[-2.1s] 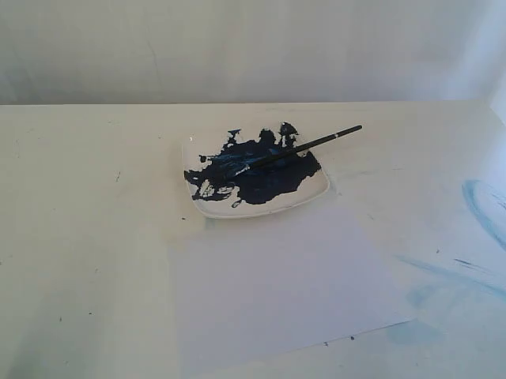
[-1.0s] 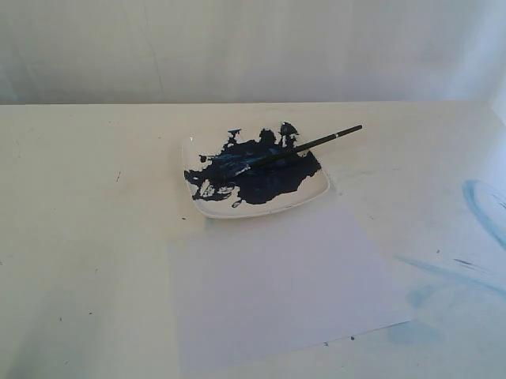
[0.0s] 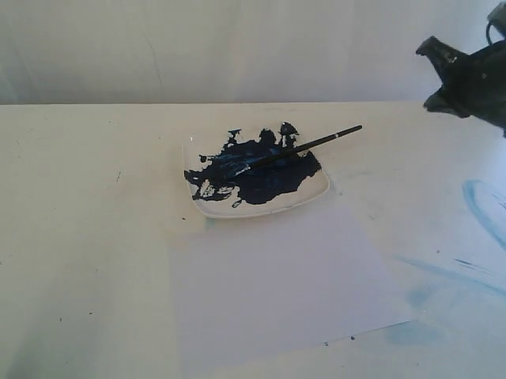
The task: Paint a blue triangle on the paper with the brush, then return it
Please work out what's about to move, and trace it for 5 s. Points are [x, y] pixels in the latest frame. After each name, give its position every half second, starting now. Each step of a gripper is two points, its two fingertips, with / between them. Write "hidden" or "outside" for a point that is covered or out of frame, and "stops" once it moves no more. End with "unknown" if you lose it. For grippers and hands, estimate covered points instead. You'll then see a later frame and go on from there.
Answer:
robot's right gripper: [430, 103]/[430, 103] [338, 126]/[339, 128] [323, 124]/[332, 146] [313, 131]/[321, 154] [312, 131]/[320, 153] [307, 127]/[313, 150] [310, 129]/[315, 148] [313, 131]/[317, 146] [315, 130]/[319, 145] [316, 134]/[318, 141] [316, 135]/[318, 141]

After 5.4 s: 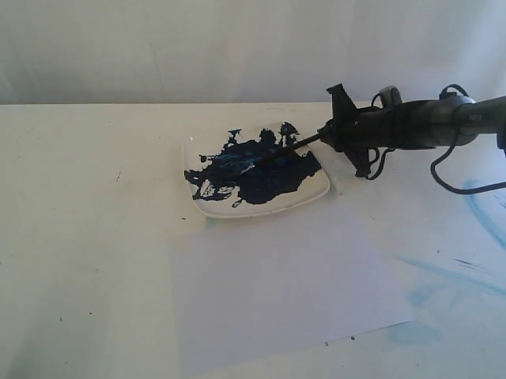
black paintbrush: [296, 146] [294, 133] [291, 133] [296, 148] [296, 159] [299, 159] [299, 159] [299, 159] [300, 157] [297, 157] [296, 157]
robot's right gripper: [319, 131]/[321, 137] [318, 113]/[321, 119] [315, 112]/[318, 118] [322, 130]/[324, 136] [328, 139]/[331, 145] [331, 140]/[334, 146] [331, 140]/[334, 146] [331, 138]/[335, 147] [329, 141]/[334, 152] [325, 141]/[335, 164] [318, 137]/[326, 160]

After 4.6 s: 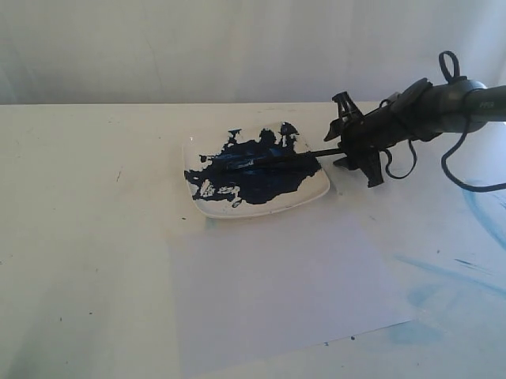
black paintbrush: [296, 157] [296, 157] [297, 155] [298, 147] [299, 115] [297, 83] [285, 66] [285, 52] [293, 35] [304, 23] [318, 29]
robot's right gripper: [326, 139]/[336, 162] [318, 140]/[326, 159] [323, 145]/[325, 151] [328, 133]/[330, 139] [337, 73]/[341, 78] [288, 36]/[293, 38] [271, 23]/[276, 24] [259, 5]/[263, 4] outside outside outside

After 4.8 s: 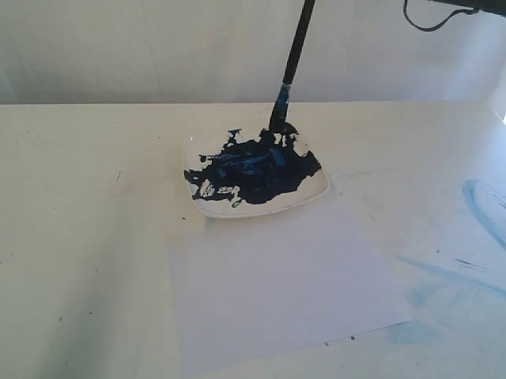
black paintbrush: [304, 25] [340, 36] [362, 77] [321, 112] [274, 118] [242, 114] [250, 100] [251, 98] [260, 98] [268, 98] [289, 104]
robot's left gripper: outside [19, 137]/[22, 137] [138, 215]/[140, 215] [195, 271]/[197, 272] [190, 304]/[191, 305] [182, 303]/[183, 303] [205, 278]/[207, 279] stops
robot's right gripper: outside outside [343, 22]/[349, 21] [287, 67]/[293, 65] [223, 86]/[229, 83] [207, 92]/[213, 89] [218, 71]/[224, 68] [219, 74]/[225, 72] [224, 77]/[229, 75] [237, 64]/[244, 62] [278, 67]/[286, 65]

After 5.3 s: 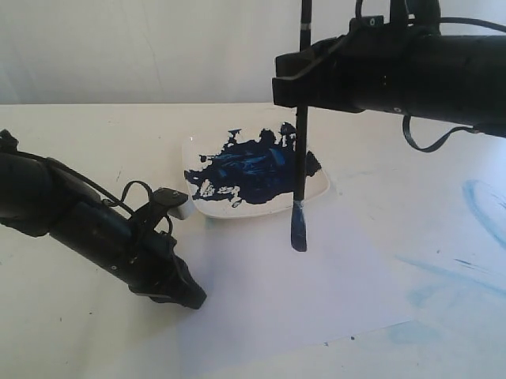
black paintbrush: [302, 107] [301, 112] [291, 110] [281, 108] [273, 110] [266, 119] [265, 128] [267, 137] [274, 147] [287, 153] [298, 158]
robot's right gripper: [273, 67]/[281, 65] [283, 66]/[292, 67] outside [249, 74]/[257, 71] [242, 73]/[250, 70] [242, 82]/[249, 80] [243, 95]/[250, 93] [245, 104]/[252, 102] [251, 116]/[258, 114] [265, 122]/[272, 120] [276, 126]/[283, 124]

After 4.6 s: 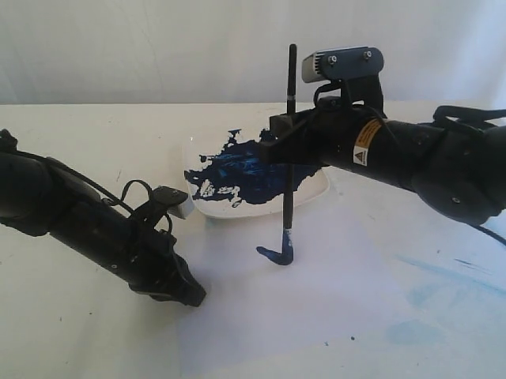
black paintbrush: [290, 154] [300, 159] [312, 163] [319, 144] [294, 107] [271, 120] [273, 130] [293, 134] [282, 135] [274, 134] [274, 142]
robot's right gripper: [268, 122]/[275, 120] [278, 126]/[286, 124] [289, 129]/[296, 127] [296, 107]/[304, 106] [272, 71]/[280, 69] [263, 76]/[272, 76] [289, 83]/[298, 84] [289, 101]/[298, 103] [280, 102]/[289, 103] [274, 97]/[283, 98] [270, 103]/[279, 105]

